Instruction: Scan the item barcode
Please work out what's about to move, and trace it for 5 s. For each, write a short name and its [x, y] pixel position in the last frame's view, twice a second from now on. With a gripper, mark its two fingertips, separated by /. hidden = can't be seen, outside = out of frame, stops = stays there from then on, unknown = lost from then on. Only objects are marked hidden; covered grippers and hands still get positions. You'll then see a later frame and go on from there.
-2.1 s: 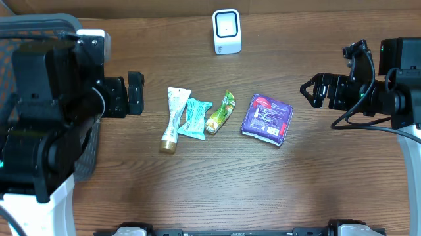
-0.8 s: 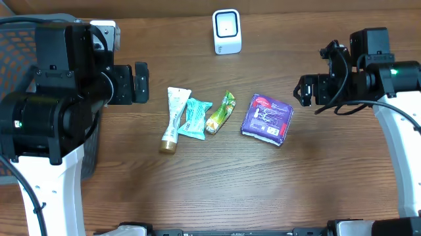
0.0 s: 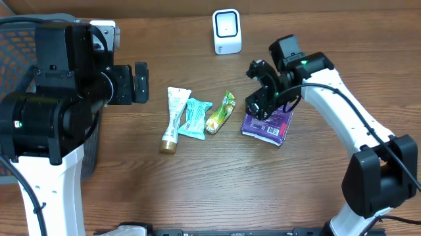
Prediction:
purple pad package: [267, 119] [267, 119] [267, 119] [271, 122] [276, 124] [278, 125] [278, 125] [288, 118] [297, 111] [294, 109] [290, 113]
right gripper: [249, 109]/[257, 116] [243, 108]/[253, 116] [247, 106]/[255, 115] [260, 108]/[269, 116] [274, 111]/[283, 118] [284, 113]/[293, 118] [294, 115]/[301, 119] [308, 117]/[311, 121] [311, 112]/[316, 117] [300, 107]/[308, 112] [294, 118]/[300, 123]

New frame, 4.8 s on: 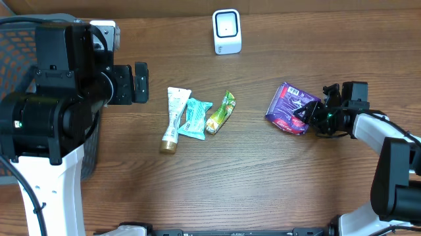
purple pad package: [293, 108] [289, 97] [286, 62] [274, 34] [262, 6] [256, 6] [249, 7] [241, 9] [272, 55] [318, 92] [350, 103]
right gripper: [294, 113]/[302, 120] [295, 100]/[299, 104] [293, 64]/[296, 68] [280, 36]/[284, 40] [266, 6]/[269, 10] [259, 6]/[262, 9] [253, 5]/[255, 8] [244, 7]/[247, 10] [272, 56]/[275, 60] [321, 94]/[324, 98] [357, 99]/[362, 107]

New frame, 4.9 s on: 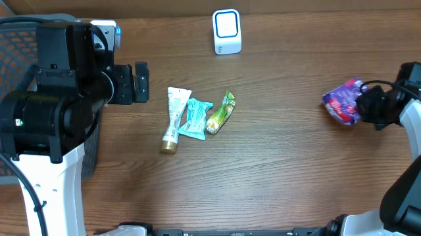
purple pad package: [347, 101] [359, 113] stops
right gripper: [357, 102]/[360, 106] [357, 88]/[370, 108] [261, 88]/[272, 94] [232, 102]/[240, 109] [219, 110]/[226, 117] [219, 116]/[223, 120] [218, 107]/[224, 114] [212, 112]/[221, 118] [210, 117]/[220, 122] stops

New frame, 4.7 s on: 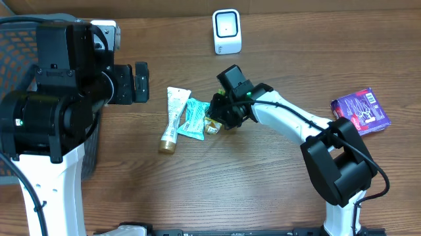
green snack pouch: [216, 112] [218, 112] [220, 113] [230, 113] [242, 112] [249, 112] [247, 112] [244, 113] hidden [231, 126] [230, 125]
right gripper: [208, 115]/[218, 123] [211, 118]/[220, 124] [215, 120]/[222, 125] [226, 112]/[232, 118] [238, 102]/[245, 108] [245, 103]/[253, 110] [244, 120]/[252, 124] [249, 121]/[253, 125] [241, 123]/[246, 127] [232, 136]/[237, 139] [230, 138]/[237, 141]

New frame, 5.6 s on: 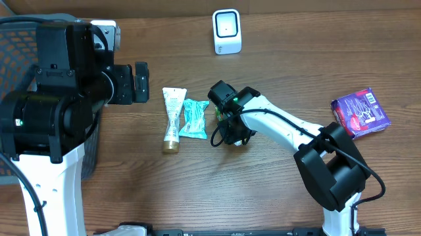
green snack pouch: [228, 125] [225, 114] [226, 82] [230, 56] [238, 28] [245, 7] [243, 3] [237, 7] [233, 8] [290, 37] [336, 73]
right gripper: [231, 138]/[240, 140] [228, 127]/[237, 128] [227, 97]/[233, 99] [229, 72]/[233, 75] [239, 41]/[243, 44] [251, 8]/[255, 11] [254, 5]/[258, 8] [251, 9]/[255, 11] [236, 12]/[241, 15] [284, 43]/[289, 46] [327, 77]/[332, 82]

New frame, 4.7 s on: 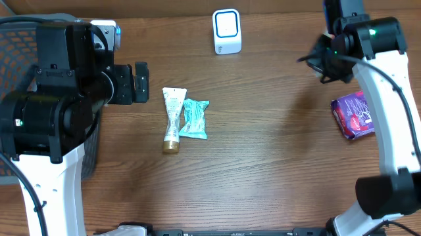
green snack pouch: [329, 56] [341, 85] [339, 80] [337, 77] stops
teal packet: [194, 119] [194, 119] [194, 119] [194, 119] [196, 118] [197, 118] [221, 121] [233, 123] stops
right gripper: [320, 62]/[325, 66] [331, 87]/[336, 92] [267, 91]/[273, 97] [215, 95]/[221, 101] [210, 101]/[215, 107] [204, 106]/[208, 112] [233, 99]/[242, 106] [249, 89]/[258, 98] [247, 86]/[255, 97] [240, 93]/[250, 102] [233, 103]/[245, 109]

